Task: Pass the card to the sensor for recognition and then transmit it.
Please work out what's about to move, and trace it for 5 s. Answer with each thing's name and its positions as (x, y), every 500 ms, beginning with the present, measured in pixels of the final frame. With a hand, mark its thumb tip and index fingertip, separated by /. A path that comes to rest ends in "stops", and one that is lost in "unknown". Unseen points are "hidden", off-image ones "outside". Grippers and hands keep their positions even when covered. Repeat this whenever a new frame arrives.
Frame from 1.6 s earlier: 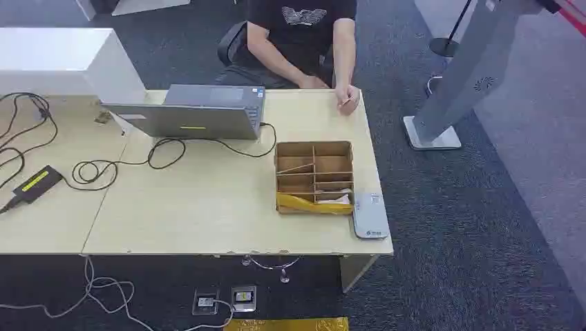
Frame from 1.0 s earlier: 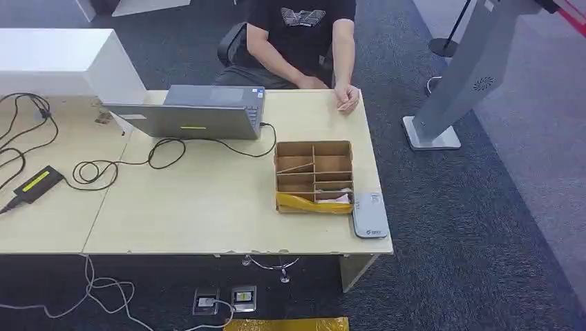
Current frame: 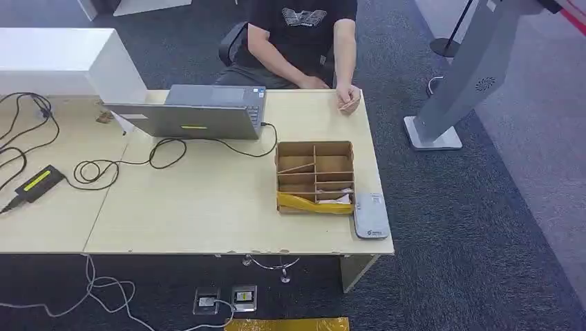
small tan card: (349, 105) (349, 105) (350, 105) (351, 105) (351, 104) (351, 104) (351, 102) (361, 99) (410, 116) (415, 139) (397, 146)
robot hand: outside outside outside (529, 128)/(509, 77) (518, 134)/(499, 83) (493, 138)/(474, 82) (454, 140)/(442, 86) (441, 141)/(431, 88) (437, 140)/(428, 88) (420, 148)/(412, 94) (403, 155)/(395, 101)
human hand on the right: (346, 102)/(344, 109) (347, 102)/(345, 109) (347, 102)/(345, 109) (348, 102)/(345, 109) (348, 101)/(345, 108) (349, 100)/(345, 107) (349, 99)/(346, 106) (359, 97)/(358, 102) (406, 111)/(413, 112) (414, 129)/(420, 129) (397, 136)/(404, 136)

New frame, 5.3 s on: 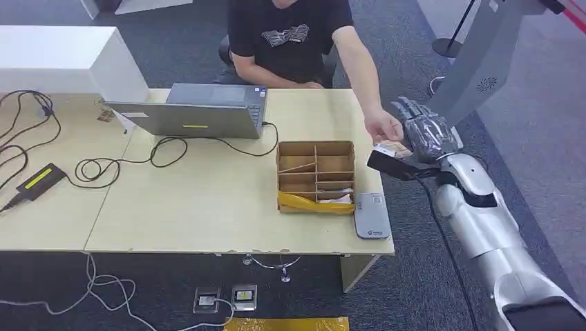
small tan card: (395, 147) (389, 138) (392, 139) (405, 143) (426, 150) (447, 158) (451, 159) (425, 171) (410, 182) (407, 185) (403, 188)
small yellow tool: hidden hidden hidden hidden hidden hidden hidden hidden (307, 61) (281, 52) (255, 43)
robot hand: (401, 154)/(392, 102) (395, 140)/(393, 130) (397, 139)/(395, 129) (411, 143)/(409, 133) (433, 150)/(432, 140) (456, 158)/(454, 148) (460, 159)/(457, 149) (433, 170)/(430, 161) (420, 180)/(418, 171) (416, 183)/(413, 175) (412, 187)/(409, 178)
human hand on the right: (395, 139)/(401, 138) (391, 134)/(399, 133) (342, 117)/(344, 121) (322, 113)/(323, 119) (322, 116)/(325, 122) (322, 119)/(327, 126) (321, 117)/(326, 123) (319, 118)/(324, 124) (317, 118)/(322, 124) (302, 91)/(306, 97) (287, 63)/(289, 69)
human hand on the left: (320, 87)/(322, 92) (320, 87)/(322, 92) (297, 88)/(301, 94) outside outside outside outside outside outside outside (251, 40)/(244, 41)

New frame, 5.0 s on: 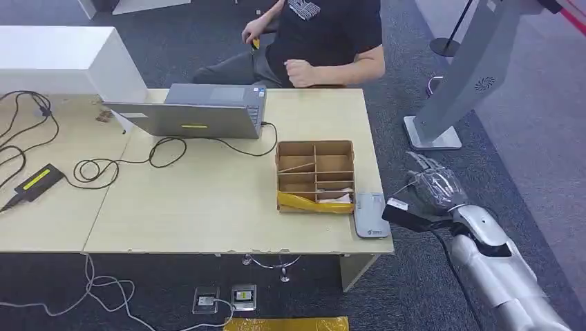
small tan card: (403, 188) (388, 211) (376, 228) (372, 230) (370, 225) (392, 191) (402, 154) (393, 114) (381, 87) (369, 107) (366, 99)
robot hand: (412, 187)/(409, 178) (393, 211)/(389, 203) (378, 228)/(373, 220) (373, 231)/(367, 224) (371, 227)/(365, 219) (396, 191)/(392, 183) (408, 154)/(404, 146) (399, 115)/(394, 105) (387, 88)/(381, 77) (375, 106)/(370, 97) (369, 130)/(362, 97)
human hand on the right: (287, 63)/(289, 69) (277, 64)/(277, 72) (275, 63)/(273, 72) (274, 62)/(272, 71) (274, 62)/(272, 71) outside outside outside (333, 33)/(338, 40) (365, 88)/(372, 86) (366, 91)/(379, 84)
human hand on the left: (251, 40)/(244, 41) (241, 69)/(232, 70) (232, 87)/(223, 90) stops

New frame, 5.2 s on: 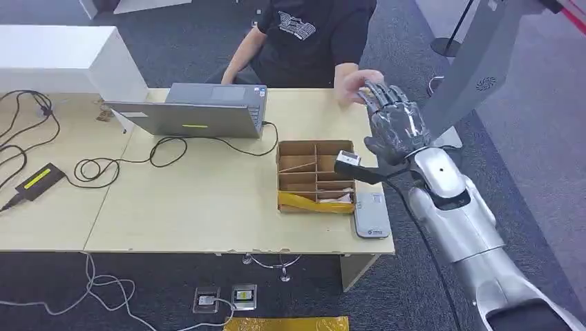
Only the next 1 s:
robot hand: (366, 141)/(358, 92) (369, 153)/(364, 99) (372, 166)/(371, 106)
human hand on the right: (364, 86)/(381, 78) (340, 94)/(351, 92) (316, 103)/(321, 107)

